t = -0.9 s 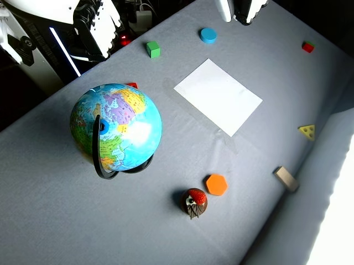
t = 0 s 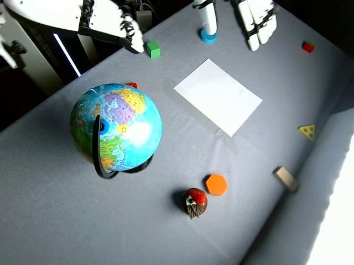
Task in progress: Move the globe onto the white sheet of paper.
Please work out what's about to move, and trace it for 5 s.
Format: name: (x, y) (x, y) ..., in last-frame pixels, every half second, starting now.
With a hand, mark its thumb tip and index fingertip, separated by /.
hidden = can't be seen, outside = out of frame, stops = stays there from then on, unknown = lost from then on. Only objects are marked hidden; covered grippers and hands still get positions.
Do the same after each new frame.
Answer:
desk globe with black stand: (116, 130) (116, 130) (116, 130) (118, 130) (120, 130) (122, 130) (124, 130) (132, 127) (152, 116) (175, 101) (191, 89)
left robot hand: (97, 7)/(134, 34) (58, 36)/(105, 62) (51, 67)/(95, 91) (57, 90)/(100, 113) (63, 113)/(105, 136) (68, 133)/(110, 154) (74, 133)/(117, 154) (82, 131)/(127, 150) (97, 122)/(144, 139) (118, 110)/(163, 126) (139, 100)/(177, 115)
right robot hand: (211, 34)/(254, 50) (179, 53)/(217, 70) (185, 61)/(222, 73) (185, 65)/(220, 77) (184, 68)/(218, 81) (184, 71)/(216, 85) (182, 69)/(214, 84) (181, 67)/(213, 82) (179, 66)/(212, 81) stops

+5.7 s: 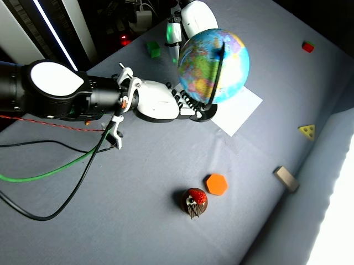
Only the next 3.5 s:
desk globe with black stand: (213, 72) (221, 71) (228, 71) (231, 71) stops
left robot hand: (169, 85)/(196, 100) (174, 83)/(201, 99) (180, 81)/(206, 98) (167, 78)/(196, 101) (143, 74)/(175, 107) (119, 71)/(154, 112) (107, 66)/(143, 106) (104, 62)/(138, 95)
right robot hand: (176, 64)/(209, 78) (176, 63)/(209, 76) (176, 62)/(208, 75) (169, 60)/(202, 74) (156, 57)/(191, 74) (143, 54)/(181, 74) (137, 51)/(164, 66) (135, 50)/(147, 56)

